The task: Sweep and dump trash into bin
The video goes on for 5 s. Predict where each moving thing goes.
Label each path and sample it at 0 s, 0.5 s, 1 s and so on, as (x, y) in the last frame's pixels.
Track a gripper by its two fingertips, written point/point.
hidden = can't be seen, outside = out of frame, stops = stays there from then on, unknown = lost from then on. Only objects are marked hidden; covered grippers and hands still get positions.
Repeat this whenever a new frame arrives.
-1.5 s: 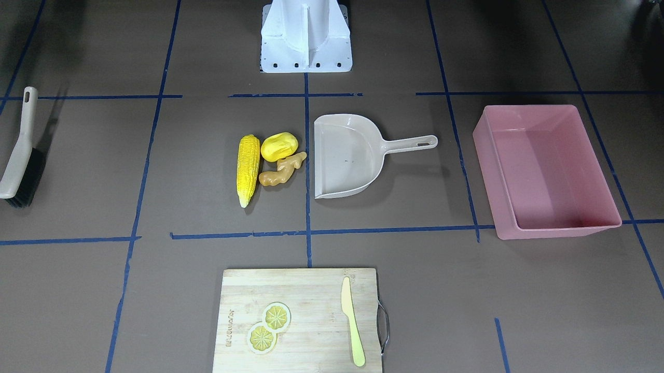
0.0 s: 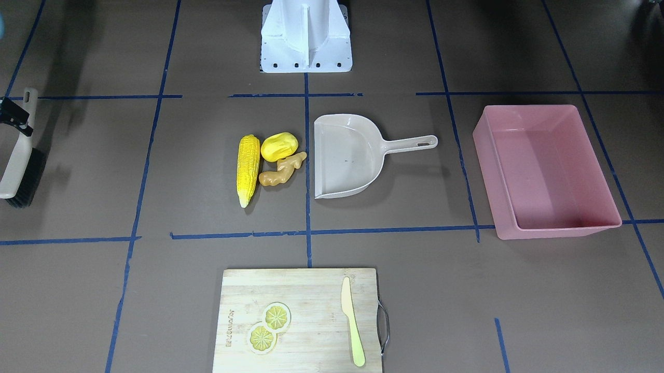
white hand brush with black bristles: (22, 155) (22, 155) (31, 156) (42, 157) (52, 157) (59, 159) (64, 161) (69, 161) (73, 161) stops
robot's left gripper: outside outside outside outside outside/(641, 163) (583, 194)/(548, 160) (504, 185)/(485, 150) (457, 171)/(447, 136) (423, 161)/(417, 128) (402, 157)/(397, 126) (395, 155)/(391, 124)
robot's right gripper: (28, 136)/outside (42, 131)/(8, 133) (42, 136)/(30, 137) (48, 135)/(37, 136) (66, 134)/(55, 135) (77, 137)/(66, 139) (78, 137)/(67, 139) (82, 138)/(71, 140) stops

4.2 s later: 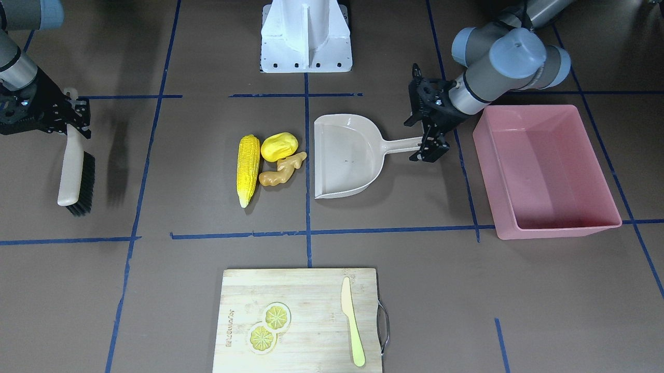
white hand brush with black bristles: (75, 162) (75, 162) (75, 162) (75, 162) (75, 162) (75, 162) (88, 160) (116, 156) (145, 152) (172, 148) (199, 146)
white dustpan: (357, 154) (357, 154) (356, 153) (355, 150) (355, 148) (364, 160) (367, 166) (362, 163) (357, 160) stops
robot's left gripper: (413, 160)/(407, 128) (397, 154)/(393, 123) (396, 156)/(391, 125) (391, 157)/(387, 130) (384, 151)/(383, 140) (399, 162)/(396, 151) (402, 166)/(399, 154) (394, 164)/(393, 152) (387, 160)/(386, 148) stops
robot's right gripper: (88, 138)/(77, 140) (88, 138)/(77, 140) (88, 138)/(77, 140) (88, 139)/(77, 141) (87, 139)/(76, 141) (88, 139)/(77, 141) (92, 138)/(81, 140) (128, 136)/(118, 138) (160, 129)/(150, 131) (186, 125)/(176, 126) (216, 120)/(207, 121)

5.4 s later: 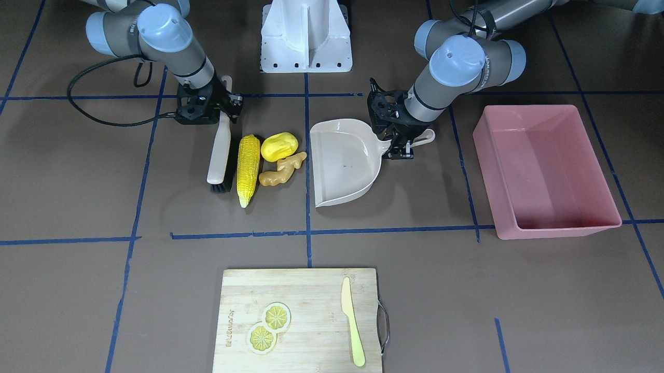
white hand brush with black bristles: (222, 144) (237, 146) (251, 147) (264, 149) (276, 150) (288, 150) (300, 150) (309, 151) (312, 149) (315, 148) (319, 146)
yellow corn cob: (248, 169) (260, 170) (271, 171) (283, 172) (295, 174) (308, 172) (321, 171) (328, 169) (333, 169) (338, 168) (343, 168)
yellow lemon-like toy: (279, 146) (288, 145) (297, 144) (305, 143) (315, 140) (326, 135) (335, 131) (337, 131) (340, 131) (343, 132) (345, 133)
ginger root: (283, 171) (292, 173) (300, 176) (310, 177) (320, 176) (331, 174) (340, 173) (347, 171) (352, 170) (357, 168) (362, 167)
robot's right gripper: (236, 124)/(227, 124) (252, 125)/(243, 125) (265, 127)/(255, 128) (276, 130)/(267, 131) (286, 132)/(276, 133) (298, 130)/(289, 131) (310, 134)/(301, 135) (315, 136)/(306, 138) (326, 130)/(317, 133) (326, 130)/(317, 132) (321, 130)/(311, 132)

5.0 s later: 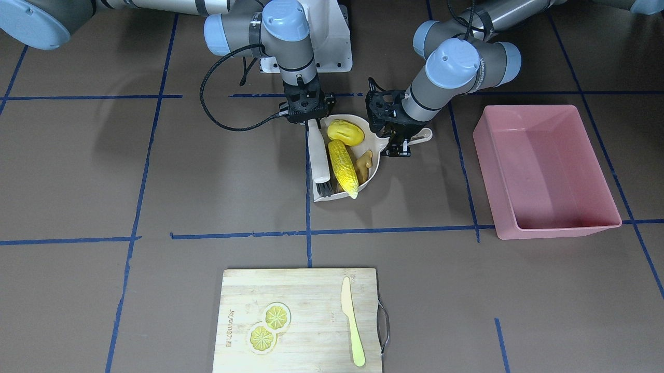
white hand brush with black bristles: (319, 146) (316, 145) (313, 142) (310, 136) (302, 139) (299, 142) (297, 143) (290, 140) (281, 140) (271, 144) (260, 148)
yellow corn cob: (343, 168) (339, 167) (335, 166) (333, 164) (327, 170) (324, 170) (322, 169) (321, 170) (325, 174) (332, 179) (340, 184)
ginger root: (362, 167) (360, 167) (360, 165) (363, 163) (363, 168) (361, 168) (359, 168) (357, 169) (360, 171) (368, 176) (376, 180)
robot's left gripper: (384, 155)/(382, 144) (383, 154)/(381, 143) (383, 153)/(381, 141) (388, 145)/(386, 134) (389, 150)/(386, 138) (387, 149)/(385, 137) (384, 149)/(382, 137) (383, 150)/(380, 139) (381, 151)/(378, 139) (378, 151)/(374, 139) (401, 157)/(396, 144)
robot's right gripper: (321, 130)/(311, 132) (318, 129)/(308, 131) (317, 130)/(308, 131) (311, 124)/(302, 126) (304, 127)/(294, 128) (303, 129)/(294, 131) (303, 133)/(293, 134) (298, 130)/(288, 132) (291, 124)/(280, 125) (274, 131)/(264, 132) (270, 130)/(259, 130)

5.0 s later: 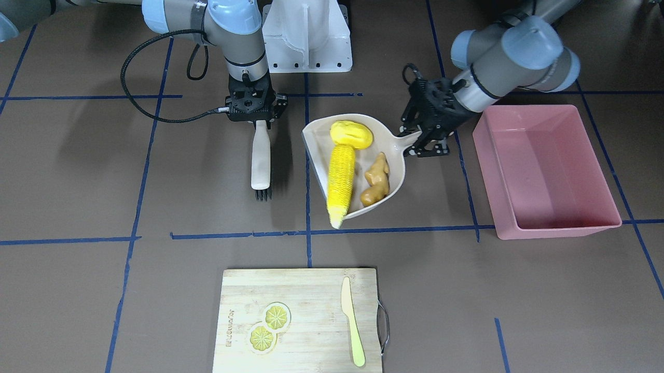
white dustpan: (361, 164) (422, 177) (482, 189) (532, 196) (570, 197) (608, 199) (626, 198) (637, 196) (645, 191) (656, 185) (662, 182)
yellow corn cob: (340, 184) (405, 201) (470, 218) (522, 225) (561, 224) (600, 223) (617, 221) (625, 217) (612, 205) (527, 193) (508, 190)
yellow lemon-like toy: (351, 134) (407, 146) (463, 158) (511, 164) (550, 166) (590, 167) (610, 166) (622, 164) (633, 161) (632, 157) (636, 154)
ginger root: (376, 180) (438, 194) (501, 207) (552, 214) (592, 214) (631, 214) (649, 213) (657, 210) (658, 205) (634, 192) (554, 203)
robot's left gripper: (401, 157)/(396, 144) (455, 163)/(447, 149) (515, 174)/(505, 160) (593, 188)/(583, 174) (638, 188)/(628, 174) (663, 185)/(652, 172) outside outside outside outside outside

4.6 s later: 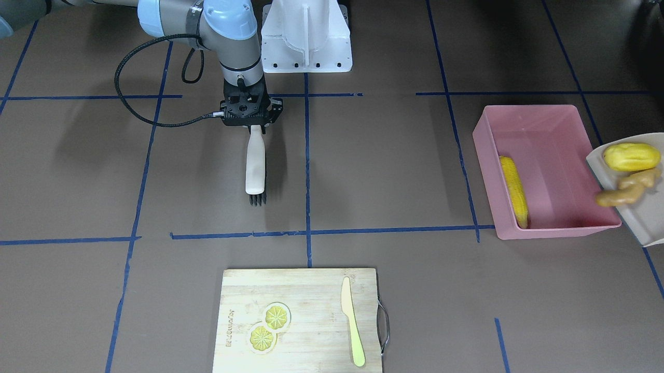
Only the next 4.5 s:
white dustpan: (658, 184) (662, 182) (663, 184) (662, 184) (659, 183) (653, 183) (646, 184) (640, 184) (633, 185) (538, 164)
yellow lemon-like toy: (632, 156) (637, 154) (644, 154) (614, 163) (578, 175) (574, 197) (570, 214) stops
ginger root: (630, 190) (539, 205) (530, 208) (530, 208) (531, 208) (534, 207) stops
robot's left gripper: outside outside outside outside outside outside outside outside outside (592, 144)/(580, 130)

